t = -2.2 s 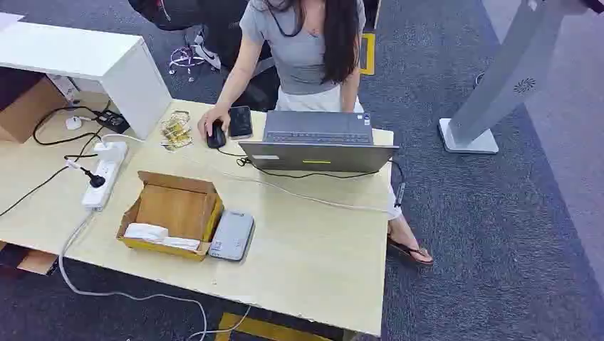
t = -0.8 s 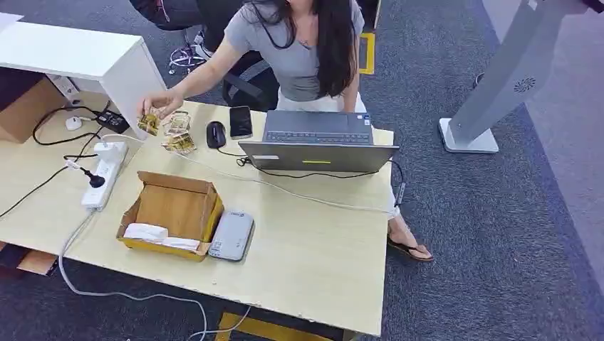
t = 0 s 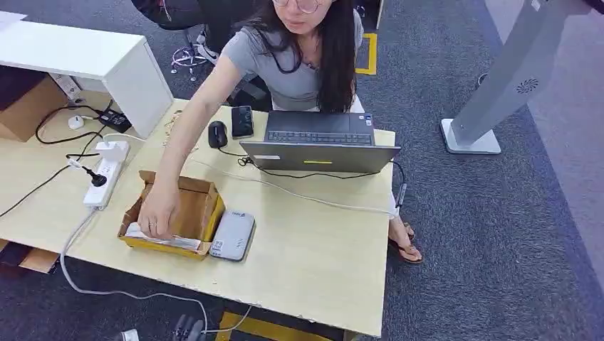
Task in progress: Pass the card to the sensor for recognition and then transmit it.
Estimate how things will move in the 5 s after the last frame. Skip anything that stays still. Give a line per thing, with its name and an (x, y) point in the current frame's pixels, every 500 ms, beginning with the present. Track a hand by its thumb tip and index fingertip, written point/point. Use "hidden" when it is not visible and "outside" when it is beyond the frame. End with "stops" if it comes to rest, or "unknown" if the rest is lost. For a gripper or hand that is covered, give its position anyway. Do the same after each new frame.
yellow patterned card: (176, 123) (176, 123) (175, 115) (174, 106) (173, 98) (179, 100) (186, 122) (192, 130) (196, 131) (210, 137) (221, 154)
left robot hand: (206, 340)/(200, 321) (168, 333)/(164, 287) (123, 312)/(114, 264) (78, 290)/(64, 241) (33, 268)/(14, 218) (137, 187)/(99, 122) (183, 145)/(178, 73) (189, 146)/(190, 90) (193, 137)/(199, 113) (208, 143)/(214, 127) (219, 161)/(226, 145)
human hand on the left: (170, 236)/(158, 237) (172, 245)/(160, 246) (173, 194)/(163, 197) (175, 144)/(165, 147) (176, 93)/(168, 98) (186, 98)/(175, 102) (193, 120)/(183, 122) (201, 127)/(188, 131) (208, 131)/(196, 137) (212, 123)/(201, 129) (216, 118)/(204, 124)

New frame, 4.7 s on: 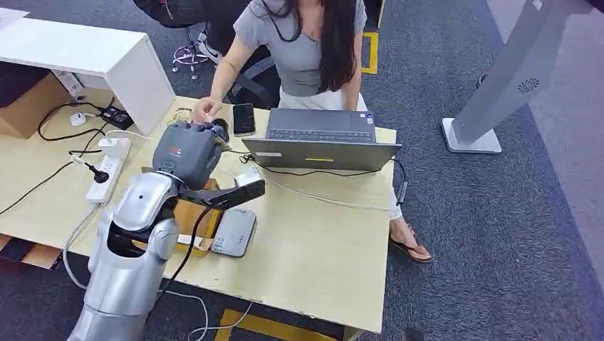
yellow patterned card: (218, 142) (222, 163) (227, 183) (229, 195) hidden hidden hidden hidden hidden (224, 105) hidden
left robot hand: (216, 149)/(223, 132) (221, 169)/(227, 153) (226, 189)/(232, 175) (228, 206)/(233, 192) (230, 214)/(235, 200) (238, 218)/(244, 203) (243, 221)/(249, 206) (246, 220)/(252, 204) (245, 205)/(251, 187) (227, 130)/(231, 112) (223, 118)/(226, 83)
right robot hand: (393, 340)/(410, 330) (391, 340)/(408, 328) (389, 340)/(406, 325) (386, 340)/(403, 322) (380, 340)/(397, 317) (377, 340)/(394, 316) (377, 340)/(393, 315) (376, 340)/(392, 315) (376, 340)/(392, 315) (384, 340)/(401, 318) (385, 340)/(402, 319)
human hand on the left: (212, 116)/(201, 122) (218, 119)/(205, 126) (224, 123)/(210, 130) (227, 125)/(212, 132) (245, 78)/(234, 79) (276, 6)/(273, 1) (267, 25)/(263, 24) (225, 84)/(218, 86) (195, 127)/(186, 131) (213, 105)/(203, 110) (217, 106)/(206, 109)

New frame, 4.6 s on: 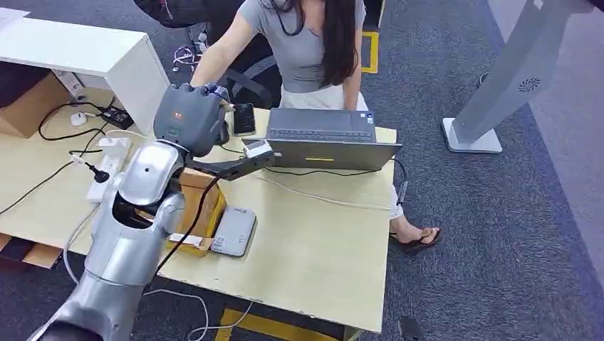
yellow patterned card: (224, 105) hidden hidden (183, 118) (182, 120) stops
left robot hand: (224, 115)/(227, 97) (223, 119)/(226, 80) (222, 123)/(225, 62) (236, 173)/(250, 112) (238, 188)/(252, 126) (216, 246)/(231, 189) (191, 258)/(203, 201) (179, 254)/(192, 198) (161, 251)/(173, 196) (161, 255)/(173, 201) (165, 256)/(177, 201)
right robot hand: (386, 340)/(403, 318) (385, 340)/(402, 319) (383, 340)/(400, 320) (387, 340)/(404, 323) (389, 340)/(406, 326) (398, 340)/(415, 333) outside outside outside outside outside
human hand on the left: (217, 101)/(207, 106) (217, 107)/(205, 110) (216, 114)/(204, 115) (191, 108)/(181, 109) (190, 110)/(182, 108) (191, 110)/(180, 107) (193, 110)/(184, 109) (194, 109)/(186, 113) (206, 105)/(198, 110) (266, 90)/(257, 103) (269, 90)/(262, 103)

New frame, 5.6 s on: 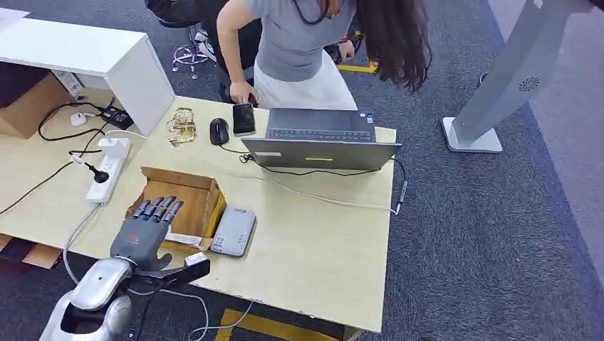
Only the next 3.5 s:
yellow patterned card: (161, 239) (165, 238) (172, 234) (182, 201) (201, 156) (219, 111) hidden hidden
left robot hand: (170, 257)/(181, 203) (172, 244)/(176, 233) (173, 241)/(176, 231) (179, 205)/(183, 193) (198, 162)/(202, 147) (217, 119)/(221, 100) (225, 109)/(232, 73) (225, 122)/(239, 58)
human hand on the left: (257, 98)/(245, 105) (225, 90)/(217, 101) (213, 86)/(210, 95) (225, 90)/(219, 100) (228, 96)/(220, 104) (231, 101)/(221, 108) (227, 99)/(216, 105) (218, 92)/(207, 95)
human hand on the right: (341, 55)/(345, 61) (314, 53)/(321, 59) (306, 55)/(312, 61) outside outside (357, 71)/(363, 79) stops

